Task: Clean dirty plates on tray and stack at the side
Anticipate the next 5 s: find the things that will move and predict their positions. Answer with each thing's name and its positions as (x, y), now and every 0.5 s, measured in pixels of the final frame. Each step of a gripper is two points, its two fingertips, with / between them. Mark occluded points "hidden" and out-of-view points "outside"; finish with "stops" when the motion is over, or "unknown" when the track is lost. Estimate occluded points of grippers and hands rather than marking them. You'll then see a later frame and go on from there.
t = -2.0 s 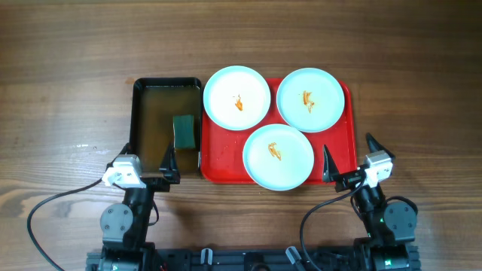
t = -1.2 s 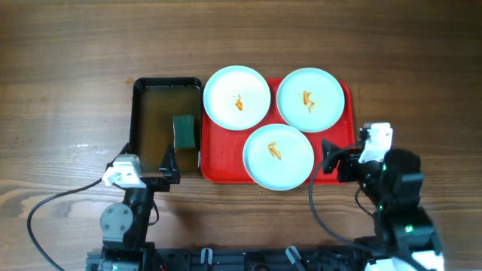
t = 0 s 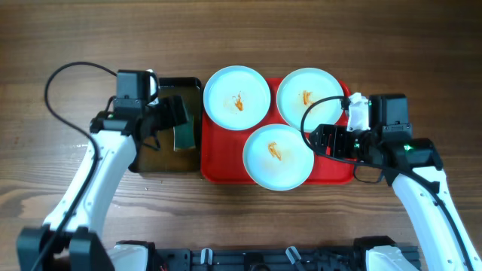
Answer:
light blue plate: (278, 157) (278, 157) (278, 157) (278, 157) (272, 157) stops
green and yellow sponge: (184, 132) (184, 132) (185, 133) (189, 129) (217, 122) (267, 133) (257, 144) (218, 126) (191, 136) (185, 138) (185, 136)
robot's left gripper: (153, 116)/(185, 108) (175, 133)/(195, 130) (191, 135)/(192, 135) (190, 133)/(191, 133) (202, 135)/(202, 135) (271, 136)/(271, 136) (262, 152)/(262, 152) (206, 123)/(206, 123) (176, 141)/(199, 140) (188, 130)/(191, 130) (179, 145)/(200, 143)
robot's right gripper: (311, 137)/(342, 138) (311, 137)/(342, 138) (311, 137)/(342, 138) (312, 153)/(326, 155) (301, 161)/(301, 161) stops

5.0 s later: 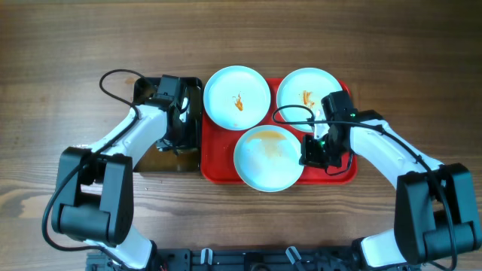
light blue plate: (269, 158) (269, 158) (275, 144) (281, 131) (297, 121) (336, 108) (378, 112) (387, 120) stops
light blue plate: (236, 98) (236, 98) (236, 98) (236, 98) (236, 98) (236, 98) (236, 98) (236, 98) (240, 107) (248, 129) (255, 148)
robot's left gripper: (179, 145)/(200, 143) (185, 140)/(192, 140) (170, 144)/(198, 142) (168, 143)/(199, 139) (168, 142)/(199, 138) (168, 142)/(199, 138) (168, 142)/(199, 138) (168, 142)/(199, 138) (168, 142)/(199, 138) (168, 142)/(199, 138) (169, 136)/(200, 133)
robot's right gripper: (301, 162)/(302, 163) (301, 162)/(301, 162) (312, 145)/(313, 145) (308, 110)/(308, 110) (299, 102)/(299, 102) (345, 103)/(346, 103) (417, 142)/(417, 142) (347, 112)/(361, 120) (257, 118)/(271, 119) (262, 126)/(264, 127) (288, 153)/(288, 153)

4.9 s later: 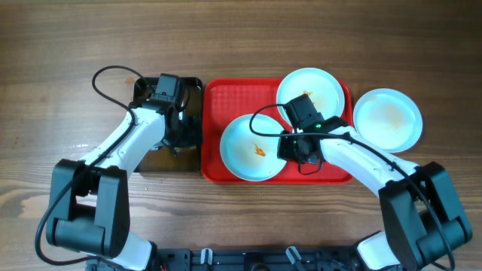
green and yellow sponge: (187, 134) (186, 133) (186, 133) (185, 126) (188, 116) (223, 123) (266, 141) (239, 130) (203, 129) (185, 135) (185, 133)
robot's left gripper: (168, 140)/(200, 137) (173, 135)/(198, 132) (185, 136)/(188, 135) (184, 126)/(184, 126) (182, 119)/(183, 119) (226, 121)/(226, 121) (269, 146)/(269, 146) (241, 138)/(241, 138) (182, 124)/(182, 124) (168, 137)/(198, 134) (187, 127)/(188, 126)

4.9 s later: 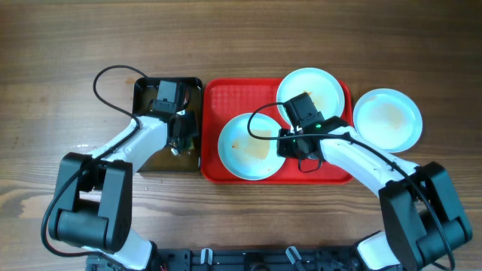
light blue plate: (252, 147) (252, 147) (252, 146) (255, 144) (262, 139) (254, 139) (252, 139) (252, 139) (252, 136) stops
robot's left gripper: (187, 127)/(188, 127) (185, 144)/(197, 143) (173, 146)/(191, 145) (175, 153)/(195, 150) stops
robot's right gripper: (286, 148)/(286, 149) (286, 148)/(286, 149) (285, 148)/(287, 149) (285, 143)/(286, 143) (298, 129)/(298, 129) (288, 135)/(289, 135) (285, 136)/(292, 137) (283, 147)/(287, 147) (286, 133)/(286, 133) (287, 134)/(287, 134) (286, 139)/(286, 139)

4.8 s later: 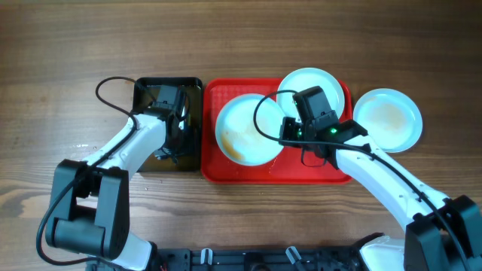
light blue plate: (251, 129) (250, 136) (251, 139) (258, 135) (257, 138) (254, 136) (255, 128) (267, 116) (258, 90) (308, 93) (389, 112)
robot's right gripper: (285, 132)/(286, 132) (285, 151)/(286, 151) (291, 143)/(292, 143) (294, 130)/(294, 130) (294, 133)/(295, 133) (284, 142)/(291, 142) (290, 123)/(290, 123) (292, 102)/(292, 102) (278, 80)/(278, 79) (344, 99)/(345, 99) (416, 136)/(417, 136)

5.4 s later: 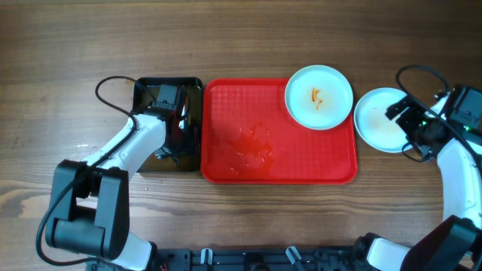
light blue plate: (319, 97) (319, 97) (316, 102) (267, 133) (267, 133) (267, 133) (265, 138) (258, 145) stops
green and yellow sponge: (183, 139) (183, 139) (183, 139) (184, 137) (186, 130) (185, 130) (186, 132) (189, 120) (180, 81) (177, 57) (178, 93)
robot's left gripper: (175, 150)/(196, 148) (175, 150)/(197, 148) (175, 150)/(197, 147) (175, 148)/(198, 145) (177, 131)/(198, 129) (185, 130)/(190, 130) (189, 133)/(189, 133) (188, 123)/(188, 123) (179, 83)/(179, 83) (178, 58)/(178, 58) (178, 73)/(178, 73)
robot's right gripper: (388, 109)/(411, 134) (324, 121)/(347, 138) (320, 132)/(323, 135) (297, 146)/(297, 146) (297, 146)/(297, 146) (297, 146)/(297, 146) (297, 146)/(297, 146) (289, 145)/(290, 145) stops

